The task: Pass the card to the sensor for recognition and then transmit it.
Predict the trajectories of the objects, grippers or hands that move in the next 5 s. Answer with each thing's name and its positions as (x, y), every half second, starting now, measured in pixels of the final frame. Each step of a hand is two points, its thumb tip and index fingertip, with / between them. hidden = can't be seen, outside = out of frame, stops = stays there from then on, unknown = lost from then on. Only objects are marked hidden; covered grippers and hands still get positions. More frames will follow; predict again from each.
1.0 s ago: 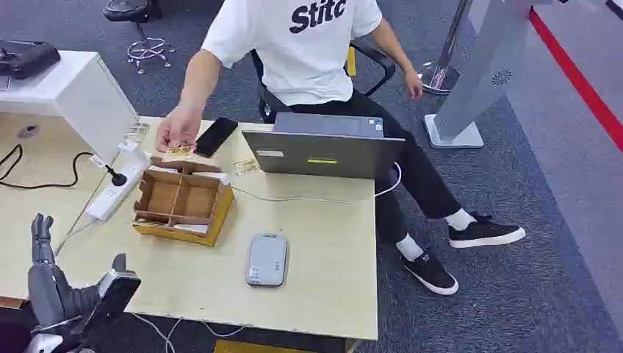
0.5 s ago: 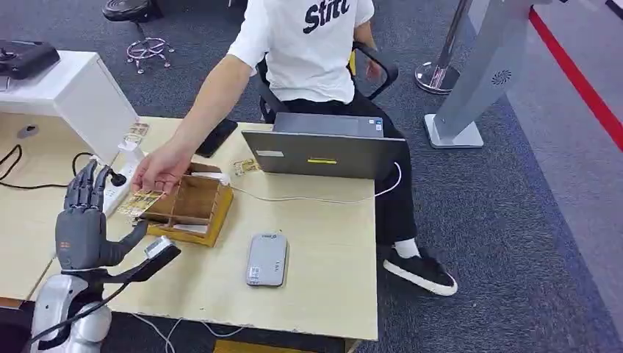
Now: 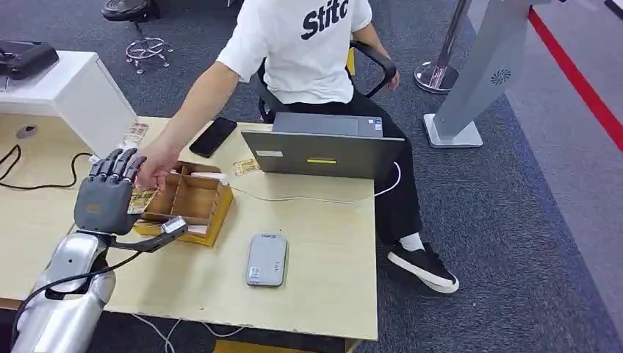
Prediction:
yellow patterned card: (136, 201) (132, 186) (172, 194) (260, 229) (274, 252) (274, 252) hidden hidden (200, 123) (257, 129) (259, 130)
yellow patterned card: (246, 167) (246, 167) (246, 167) (249, 159) (240, 139) (187, 170) hidden hidden (183, 230) stops
robot hand: (139, 208)/(143, 157) (135, 191)/(137, 177) (176, 198)/(174, 186) (263, 236)/(265, 222) (282, 256)/(283, 242) (265, 239)/(265, 227) (225, 206)/(222, 192) (189, 189)/(185, 171) (178, 193)/(167, 146) (205, 218)/(202, 165) (221, 239)/(228, 187)
human hand on the left: (142, 184)/(134, 185) (147, 174)/(118, 163) (287, 104)/(293, 110) (276, 107)/(272, 113) (242, 126)/(237, 134) (180, 175)/(173, 194) (176, 200)/(165, 222) (171, 168)/(160, 178) (204, 119)/(192, 127) (247, 126)/(239, 129) (254, 127)/(245, 130)
human hand on the right: (388, 86)/(393, 90) (382, 86)/(387, 90) (411, 88)/(417, 96) (403, 101)/(408, 109) (398, 101)/(404, 108) (401, 104)/(407, 111) (402, 103)/(407, 110) (401, 101)/(406, 108) (400, 99)/(406, 107) (392, 102)/(397, 111) (391, 103)/(397, 112)

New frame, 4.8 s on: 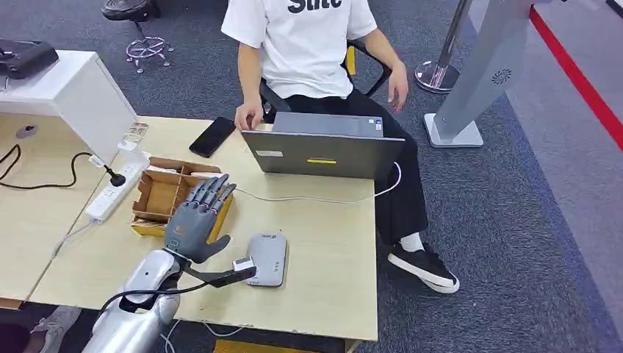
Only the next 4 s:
yellow patterned card: (183, 230) (183, 230) (183, 230) (183, 230) (184, 230) (186, 229) (179, 219) (143, 178) (127, 171)
robot hand: (229, 237)/(235, 185) (211, 243)/(217, 191) (192, 249)/(200, 196) (174, 256)/(182, 202) (174, 247)/(178, 209) (174, 239)/(174, 216) (166, 224)/(163, 214) (135, 188)/(132, 178) (128, 176)/(124, 167)
human hand on the left: (253, 127)/(244, 130) (255, 126)/(247, 129) (258, 125)/(250, 129) (260, 125)/(252, 129) (260, 125)/(252, 129) (261, 125)/(253, 129) (257, 123)/(250, 128) (224, 128)/(213, 130) (146, 173)/(112, 158)
human hand on the right: (390, 101)/(396, 110) (392, 105)/(398, 114) (394, 109)/(400, 118) (396, 112)/(402, 122) (396, 112)/(402, 122) (396, 113)/(402, 123) (398, 113)/(403, 122) (402, 110)/(408, 117) (400, 107)/(405, 115)

